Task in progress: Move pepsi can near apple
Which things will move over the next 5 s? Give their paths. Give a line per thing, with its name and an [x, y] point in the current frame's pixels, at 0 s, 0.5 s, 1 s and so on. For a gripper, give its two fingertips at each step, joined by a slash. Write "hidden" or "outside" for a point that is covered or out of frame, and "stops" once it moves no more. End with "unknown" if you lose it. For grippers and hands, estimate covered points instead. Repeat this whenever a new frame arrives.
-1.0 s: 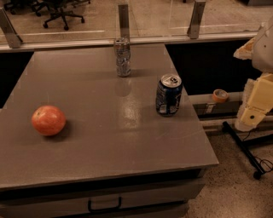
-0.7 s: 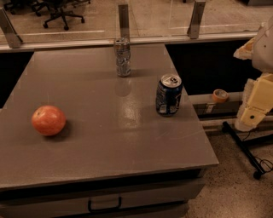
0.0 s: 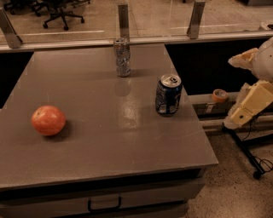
blue pepsi can: [169, 95] [169, 95] [169, 95] [169, 95] [169, 95] [169, 95] [168, 97] [158, 95] [141, 89] [120, 90] [101, 92]
robot gripper: [229, 61]/[228, 125] [212, 66]/[204, 120] [196, 64]/[186, 115] [185, 64]/[174, 113] [180, 69]/[167, 115] [174, 73]/[162, 115] [167, 84]/[158, 107] [156, 82]/[148, 102] [138, 77]/[131, 96] [117, 78]/[111, 96] [97, 80]/[92, 99]

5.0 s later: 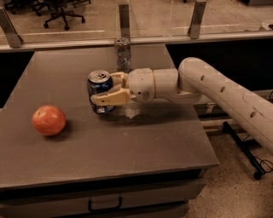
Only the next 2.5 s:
blue pepsi can: [101, 92] [95, 95] [88, 98] [83, 100] stops
robot gripper: [97, 80]/[92, 99] [90, 83]/[86, 102] [82, 85]/[80, 105] [77, 87]/[75, 108] [90, 80]/[86, 117] [103, 71]/[97, 125]

